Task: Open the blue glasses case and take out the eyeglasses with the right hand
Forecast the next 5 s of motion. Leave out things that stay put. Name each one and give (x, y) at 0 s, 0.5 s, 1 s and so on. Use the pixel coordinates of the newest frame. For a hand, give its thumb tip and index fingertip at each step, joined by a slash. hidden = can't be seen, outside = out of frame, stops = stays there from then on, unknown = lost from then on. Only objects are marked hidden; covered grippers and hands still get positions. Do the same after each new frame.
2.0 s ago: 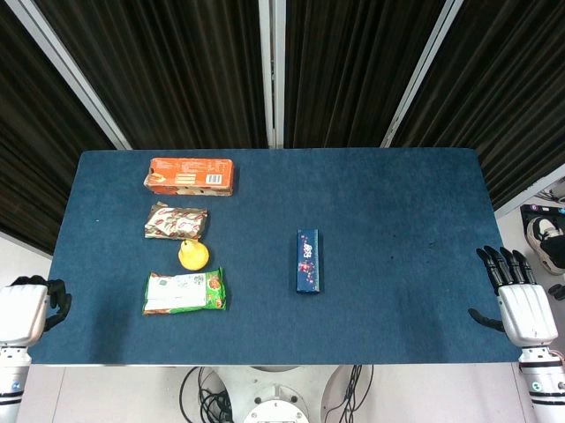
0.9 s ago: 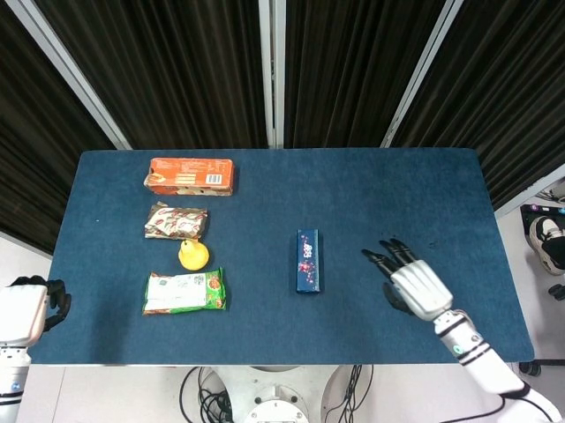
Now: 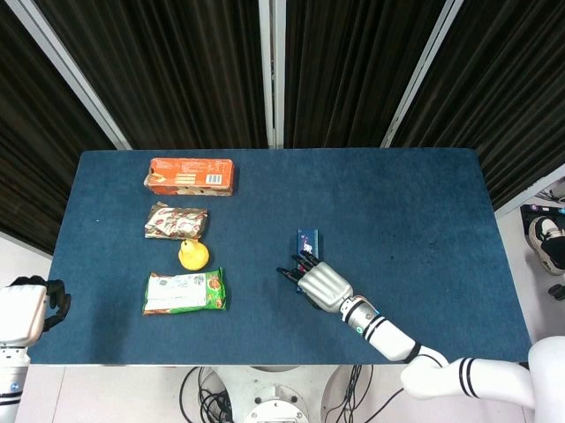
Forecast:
blue glasses case: (308, 261) (320, 257) (320, 257) (315, 266) (315, 266) (315, 266) (314, 265) (315, 265) (324, 263) (328, 262) (324, 255)
right robot hand: (300, 289)/(277, 269) (348, 289)/(323, 262) (344, 261)/(324, 229) (314, 268)/(292, 241) (328, 278)/(302, 239) (325, 273)/(305, 246) (324, 271)/(307, 249) (325, 271)/(309, 251) (335, 270)/(319, 249) (335, 259)/(316, 234) (323, 240)/(306, 202)

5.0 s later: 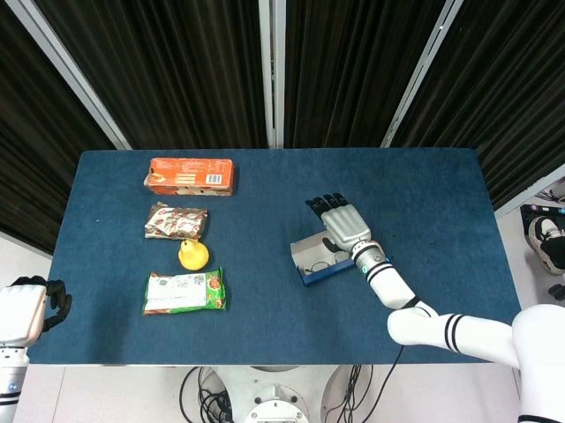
blue glasses case: (324, 255) (320, 249) (317, 240) (319, 236) (325, 233) (341, 232) (344, 232) (329, 256) (322, 265) stops
thin-framed eyeglasses: (328, 263) (326, 262) (317, 253) (317, 248) (321, 245) (335, 240) (337, 239) (319, 252) (309, 257) stops
right robot hand: (323, 240)/(306, 202) (339, 280)/(311, 232) (303, 264)/(277, 221) (276, 256)/(251, 227) (294, 256)/(272, 233) (345, 251)/(323, 221) (358, 265)/(337, 235) (320, 277)/(296, 249) (305, 264)/(280, 232) (309, 253)/(293, 230) (309, 248)/(298, 231)

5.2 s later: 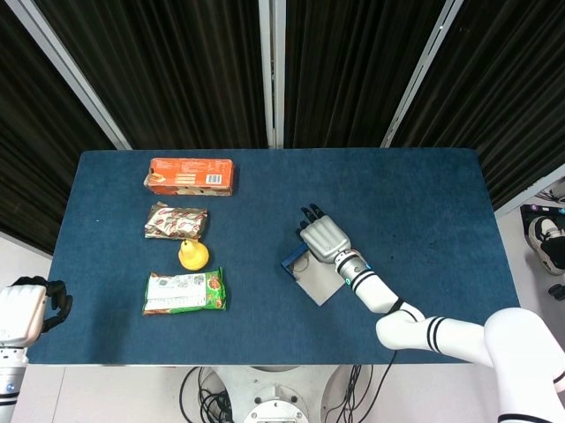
blue glasses case: (321, 265) (320, 262) (321, 252) (325, 243) stops
thin-framed eyeglasses: (308, 257) (308, 254) (311, 244) (321, 245) (330, 256) (331, 257) (330, 257) (327, 259) (311, 273) (290, 292) (290, 292)
right robot hand: (308, 248)/(298, 232) (308, 245)/(297, 228) (314, 239)/(303, 217) (321, 238)/(310, 208) (319, 237)/(304, 199) (331, 248)/(322, 228) (333, 252)/(325, 235) (330, 257)/(322, 241) (313, 272)/(305, 259) (305, 281)/(291, 264) (328, 268)/(305, 239)

